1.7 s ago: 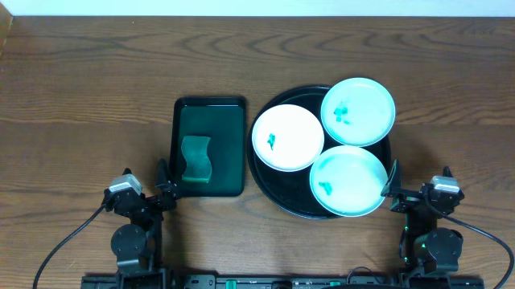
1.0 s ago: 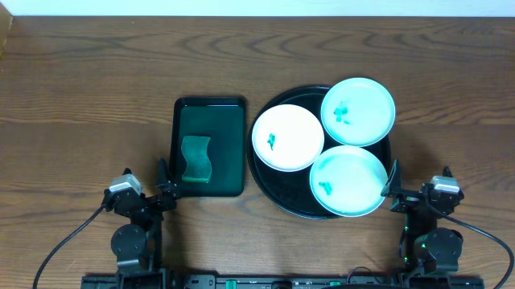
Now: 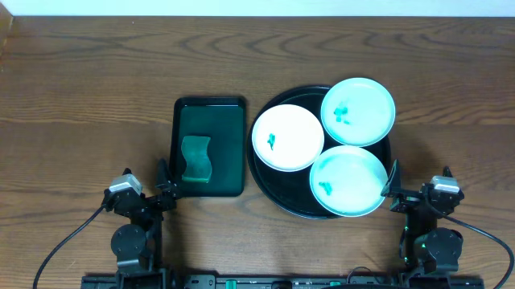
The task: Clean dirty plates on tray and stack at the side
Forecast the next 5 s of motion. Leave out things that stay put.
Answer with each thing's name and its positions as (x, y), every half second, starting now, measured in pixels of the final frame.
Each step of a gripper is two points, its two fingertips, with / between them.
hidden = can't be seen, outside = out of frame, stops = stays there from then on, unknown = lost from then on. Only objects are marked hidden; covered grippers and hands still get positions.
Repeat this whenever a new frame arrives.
robot's left gripper: (130, 171)/(161, 161) (130, 171)/(161, 161) (130, 171)/(161, 161) (130, 171)/(161, 161) (130, 171)/(161, 161) (141, 169)/(172, 163) (128, 146)/(163, 135) (134, 138)/(169, 123) (156, 147)/(157, 146) (160, 165)/(165, 162) (156, 170)/(172, 162)
robot's right gripper: (397, 161)/(443, 168) (397, 161)/(443, 168) (397, 161)/(443, 168) (397, 161)/(443, 168) (397, 161)/(443, 168) (390, 165)/(435, 169) (392, 145)/(441, 143) (376, 123)/(420, 123) (379, 132)/(380, 132) (354, 141)/(369, 141) (329, 141)/(343, 140)

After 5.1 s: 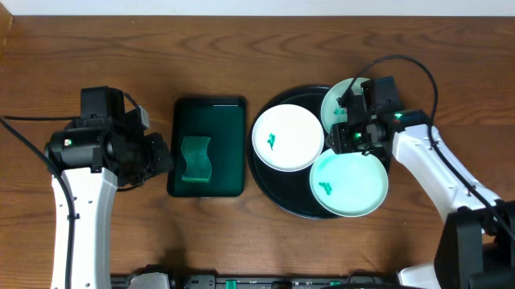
robot's left gripper: (156, 167)/(172, 160) (165, 157)/(181, 152) (175, 157)/(192, 153) (178, 159)/(194, 155) (178, 159)/(194, 155) (178, 159)/(194, 155) (178, 159)/(194, 155) (178, 159)/(194, 155) (180, 151)/(196, 148) (183, 151)/(198, 147) (187, 159)/(201, 155)
robot's right gripper: (327, 141)/(340, 140) (319, 139)/(330, 138) (322, 136)/(331, 135) (322, 135)/(328, 135) (322, 136)/(326, 137) stops

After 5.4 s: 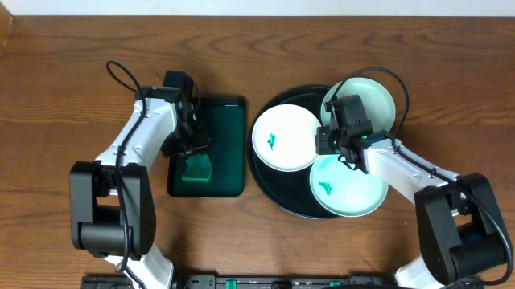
green sponge: (196, 159) (196, 159) (198, 154) (200, 150) (205, 141) (205, 136) (213, 132) stops
robot's left gripper: (187, 157)/(202, 153) (189, 161)/(203, 157) (193, 161)/(201, 159) (198, 156)/(200, 156) (199, 138)/(201, 138) (201, 135)/(203, 134) (212, 132)/(214, 131) stops

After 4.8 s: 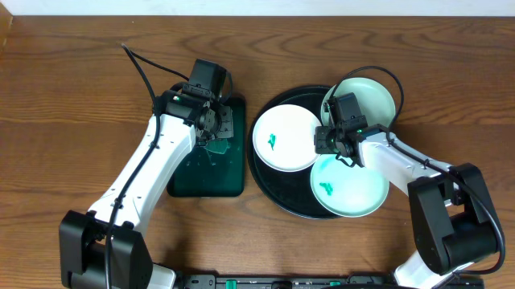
green sponge: (216, 131) (216, 131) (216, 136) (210, 127) (212, 128) (212, 128) (207, 132) (225, 125) (269, 126) (272, 133) (273, 137)
robot's left gripper: (213, 128)/(215, 128) (213, 128)/(215, 128) (215, 133)/(217, 133) (209, 124)/(211, 124) (210, 125)/(212, 125) (210, 126)/(212, 126) (205, 128)/(207, 128) (225, 115)/(227, 115) (266, 123)/(268, 123) (270, 132)/(272, 132) (270, 135)/(272, 135)

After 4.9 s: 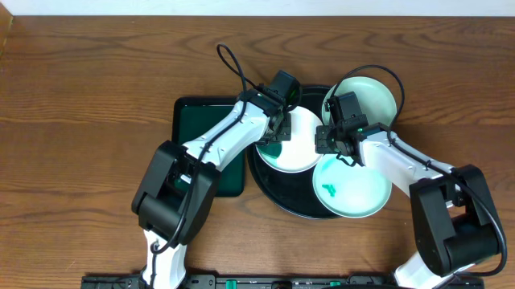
green sponge: (273, 136) (274, 137) (274, 137) (274, 137) (274, 137) (286, 135) (283, 127) (276, 137) (278, 138) (297, 142) (285, 129)
robot's left gripper: (270, 135)/(272, 135) (272, 136)/(274, 136) (273, 136)/(275, 136) (273, 137)/(275, 137) (277, 136)/(279, 136) (294, 139)/(296, 139) (283, 123)/(284, 123) (274, 136)/(276, 136) (279, 139)/(281, 139) (300, 138)/(302, 138) (280, 128)/(282, 128)

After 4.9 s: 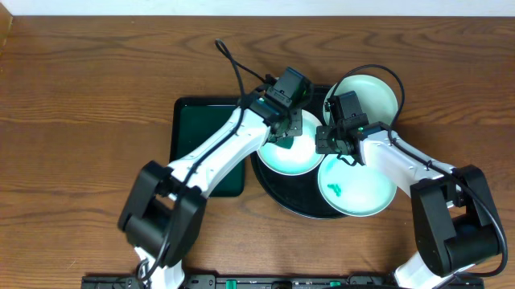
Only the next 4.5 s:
green sponge: (286, 128) (284, 137) (287, 141) (283, 137) (277, 136) (288, 142) (285, 123) (227, 139) (201, 156) (201, 160)
robot's left gripper: (282, 124)/(284, 124) (279, 139)/(280, 139) (289, 144)/(291, 143) (278, 127)/(279, 126) (274, 138)/(275, 138) (294, 143)/(295, 143) (290, 124)/(291, 123) (203, 136)/(205, 136) (197, 157)/(202, 156) (186, 143)/(203, 139)

